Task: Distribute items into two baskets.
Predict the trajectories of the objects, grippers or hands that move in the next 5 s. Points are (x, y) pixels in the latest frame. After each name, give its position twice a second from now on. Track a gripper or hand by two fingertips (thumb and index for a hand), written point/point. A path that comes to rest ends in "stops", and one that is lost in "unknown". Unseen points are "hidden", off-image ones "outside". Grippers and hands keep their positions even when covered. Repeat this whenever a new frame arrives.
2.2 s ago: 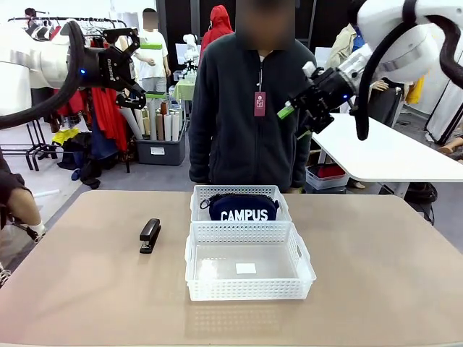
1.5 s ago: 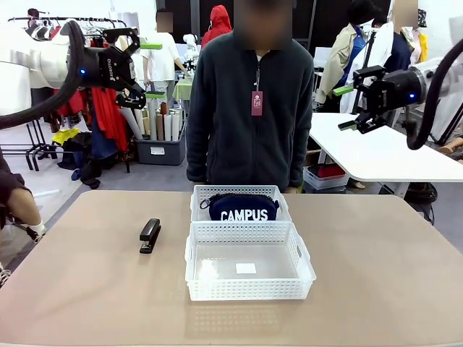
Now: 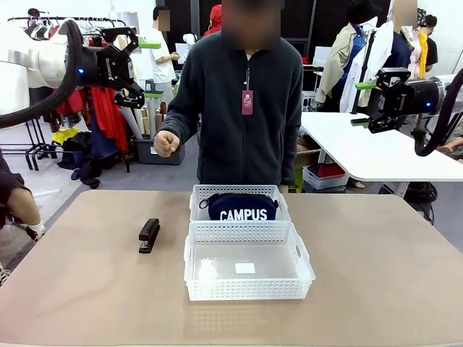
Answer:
hand on the left: (173, 148)/(166, 150) (163, 162)/(148, 167) (166, 172)/(153, 186) (170, 180)/(157, 201) (174, 177)/(162, 194) (179, 175)/(166, 193) (181, 175)/(168, 193) stops
robot's left gripper: (161, 49)/(164, 93) (161, 49)/(164, 93) (161, 49)/(164, 93) (161, 49)/(164, 93) (161, 49)/(164, 93) (168, 58)/(165, 98) (173, 94)/(156, 127) (163, 131)/(137, 154) (151, 163)/(119, 173) (152, 180)/(121, 181) (151, 180)/(120, 182)

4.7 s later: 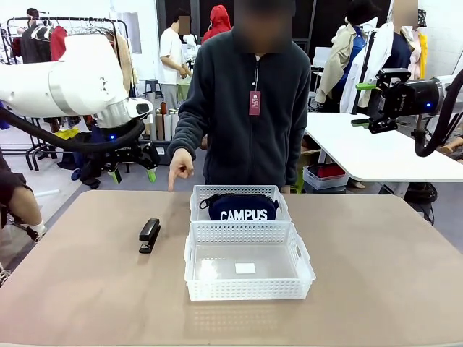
black stapler: (150, 236) (150, 236) (150, 236) (150, 236) (150, 236) (150, 236) (147, 235) (144, 228) (139, 193) (135, 158) (132, 134)
hand on the left: (183, 175)/(170, 192) (182, 175)/(169, 192) (181, 176)/(168, 193) (181, 177)/(168, 194) (182, 177)/(168, 195) (182, 177)/(170, 194) (189, 186)/(181, 198) (197, 195)/(191, 202) outside outside outside
robot's left gripper: (151, 180)/(120, 181) (151, 182)/(119, 183) (155, 210)/(124, 207) (159, 224)/(128, 222) (161, 231)/(131, 230) (156, 233)/(137, 233) (152, 234)/(142, 234) (148, 228)/(138, 228) (143, 195)/(131, 196) (142, 155)/(129, 155) (137, 123)/(124, 123)

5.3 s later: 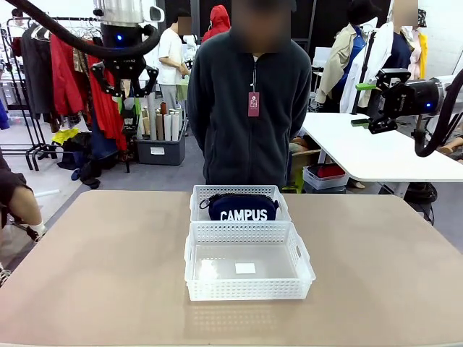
black stapler: (130, 119) (130, 119) (130, 119) (130, 119) (130, 119) (131, 119) (132, 120) (158, 127) (187, 133) (198, 135) (208, 148)
robot's left gripper: (137, 113)/(124, 112) (138, 112)/(125, 111) (138, 112)/(125, 112) (138, 112)/(125, 112) (138, 112)/(125, 112) (138, 112)/(125, 112) (139, 113)/(126, 112) (161, 123)/(151, 121) (185, 132)/(181, 128) (198, 135)/(196, 131) (200, 138)/(199, 134)

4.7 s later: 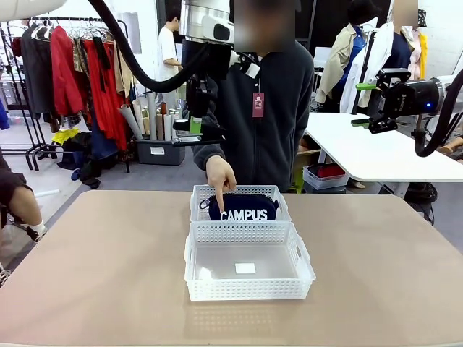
black stapler: (199, 134) (215, 158) (230, 183) (250, 216) (248, 228) (239, 231) (237, 234) (242, 239) (242, 247) (239, 253) (238, 255)
hand on the left: (226, 189)/(222, 213) (225, 189)/(221, 212) (224, 189)/(219, 212) (222, 189)/(218, 210) (214, 175)/(214, 187) (203, 174)/(202, 179) outside outside outside outside outside
robot's left gripper: (196, 133)/(194, 129) (203, 142)/(201, 138) (226, 182)/(226, 179) (250, 219)/(251, 214) (245, 229)/(244, 223) (232, 231)/(231, 225) (233, 233)/(232, 227) (240, 240)/(239, 233) (239, 248)/(237, 241) (237, 254)/(235, 247) (235, 255)/(234, 248)

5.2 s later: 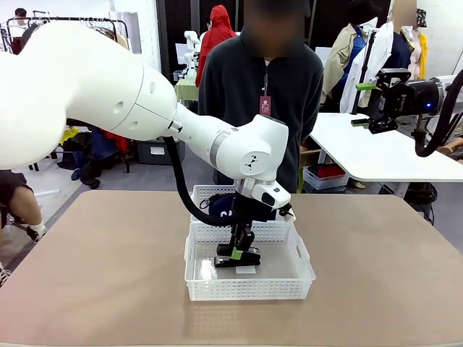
robot's left gripper: (236, 257)/(234, 246) (239, 256)/(235, 236) (241, 251)/(236, 230) (243, 248)/(238, 227) (244, 248)/(239, 228) (244, 249)/(239, 228) (249, 248)/(242, 227) (272, 222)/(256, 208) (277, 187)/(254, 182) (261, 184)/(237, 179) (264, 184)/(240, 180)

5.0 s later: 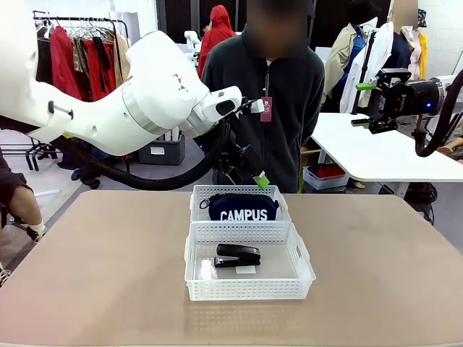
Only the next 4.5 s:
robot's left gripper: (264, 184)/(240, 180) (253, 158)/(227, 160) (212, 107)/(185, 121) (179, 89)/(155, 110) (163, 78)/(145, 106) (167, 81)/(147, 108) (158, 77)/(151, 114) (149, 81)/(148, 119) stops

